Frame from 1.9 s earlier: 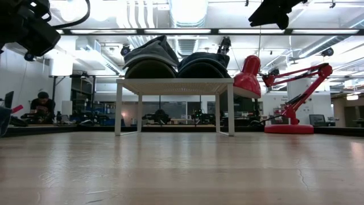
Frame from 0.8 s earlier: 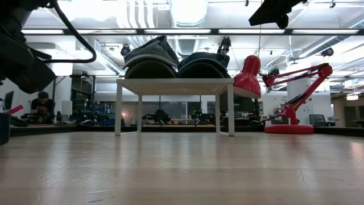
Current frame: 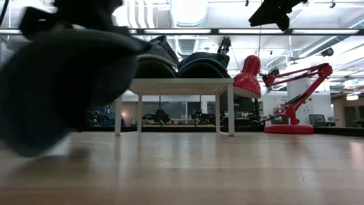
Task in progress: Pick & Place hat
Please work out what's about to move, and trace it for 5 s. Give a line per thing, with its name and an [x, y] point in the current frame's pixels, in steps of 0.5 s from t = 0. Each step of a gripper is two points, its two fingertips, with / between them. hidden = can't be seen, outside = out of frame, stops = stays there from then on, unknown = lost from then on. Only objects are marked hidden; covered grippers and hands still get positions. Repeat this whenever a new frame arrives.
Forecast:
blue denim cap: [68, 88] [194, 107] [218, 129] stops
robot's left gripper: [118, 40]/[118, 40] [216, 71]/[217, 70] [230, 55]/[242, 45] [175, 26]/[188, 16] [133, 19]/[143, 9] [100, 33]/[105, 21] [81, 45]/[82, 34] [76, 46]/[73, 36] [74, 43]/[71, 33] [65, 30]/[58, 21] [59, 34]/[51, 25]
robot's right gripper: [248, 22]/[249, 25] [258, 2]/[258, 5] outside outside outside [275, 13]/[275, 18] [244, 20]/[244, 21] [242, 39]/[242, 40] [210, 54]/[211, 55] [191, 37]/[192, 38] [196, 34]/[197, 35]

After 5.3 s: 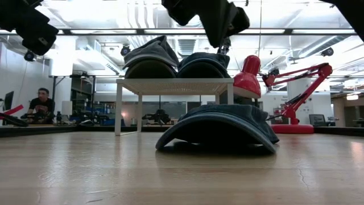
blue denim cap: [218, 129] [218, 129] [218, 129] [218, 129] [218, 129] [218, 129] [218, 129] [218, 129] [215, 130] [213, 132] [246, 132]
robot's right gripper: [218, 45]/[219, 46] [200, 55]/[201, 55] [221, 54]/[222, 54] [267, 71]/[269, 74] [287, 64]/[290, 71] [272, 66]/[280, 77] [263, 95]/[275, 102] [247, 85]/[260, 93] [244, 116]/[258, 120] [244, 147]/[256, 147] [273, 150]/[274, 149]

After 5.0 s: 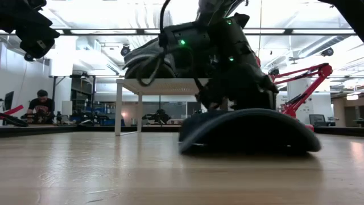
blue denim cap: [246, 132] [250, 80] [233, 17] [218, 6] [209, 17] [205, 44] [203, 43] [201, 55] stops
robot's left gripper: [58, 38]/[51, 28] [58, 37]/[51, 28] [59, 35]/[53, 24] [65, 33]/[61, 23] [65, 33]/[61, 22] [65, 33]/[61, 22] [67, 34]/[64, 24] stops
robot's right gripper: [273, 150]/[274, 149] [278, 81]/[279, 81] outside outside [224, 16]/[224, 16] [220, 39]/[220, 39] [219, 38]/[219, 38] [216, 49]/[216, 49] [215, 50]/[217, 53] [223, 42]/[226, 48] [240, 3]/[241, 9]

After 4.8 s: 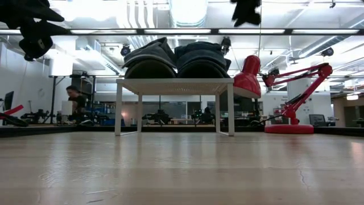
robot's left gripper: [67, 34]/[64, 24] [70, 27]/[66, 17] [80, 3]/outside [87, 21]/[83, 13] [89, 39]/[86, 32] [88, 53]/[87, 49] [88, 54]/[87, 49] [86, 54]/[83, 49] stops
robot's right gripper: [232, 22]/[234, 27] outside outside outside [272, 3]/[269, 11] [276, 23]/[273, 31] [287, 27]/[284, 34] [284, 50]/[281, 56] [281, 61]/[278, 66] [279, 63]/[278, 67] [279, 64]/[278, 67]

